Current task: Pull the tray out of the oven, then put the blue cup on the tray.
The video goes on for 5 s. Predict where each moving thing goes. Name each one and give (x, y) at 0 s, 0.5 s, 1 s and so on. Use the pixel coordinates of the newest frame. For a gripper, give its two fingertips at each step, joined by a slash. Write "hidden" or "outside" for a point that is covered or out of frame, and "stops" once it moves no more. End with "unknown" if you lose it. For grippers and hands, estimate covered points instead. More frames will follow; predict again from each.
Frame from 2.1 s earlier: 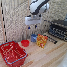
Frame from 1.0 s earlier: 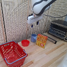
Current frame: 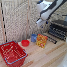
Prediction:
dark metal oven tray: (61, 29) (61, 29) (61, 29) (61, 29) (61, 29) (61, 29) (61, 29) (61, 29) (61, 29) (61, 29) (59, 30)
gripper: (47, 24)/(42, 27) (51, 25)/(47, 29) (53, 26)/(49, 30) (54, 28)/(50, 31) (56, 28)/(52, 31) (57, 29)/(53, 32) (58, 30)/(54, 33) (58, 31)/(56, 33) (57, 31)/(57, 31) (57, 31)/(57, 31) (55, 32)/(55, 32)

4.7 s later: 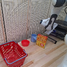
dark metal oven tray: (60, 30) (59, 30) (58, 31) stops
gripper: (56, 31)/(56, 32) (54, 32)/(54, 32) (53, 33)/(53, 33) (52, 32)/(52, 33) (52, 29)/(50, 31) (50, 25)/(47, 29) (47, 26)/(43, 29) (43, 28)/(38, 30) (40, 27)/(35, 29) (39, 27)/(34, 28) (39, 28)/(34, 29)

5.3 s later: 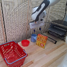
blue cup: (34, 38) (34, 38) (34, 38) (35, 39) (35, 37) (37, 32) (39, 26) (43, 23) (48, 24) (53, 25) (54, 26)
gripper: (40, 30)/(35, 31) (41, 35)/(36, 36) (41, 37)/(37, 39) (39, 38)/(37, 38) (38, 36)/(38, 36) (39, 31)/(39, 31) (42, 25)/(42, 25) (47, 21)/(47, 21) (53, 22)/(52, 22) (57, 24)/(57, 24) (58, 25)/(58, 25)

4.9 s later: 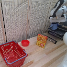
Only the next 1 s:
blue cup: (54, 26) (54, 27) (55, 28)
gripper: (58, 25)/(58, 25) (58, 26)/(58, 26) (60, 26)/(57, 26)

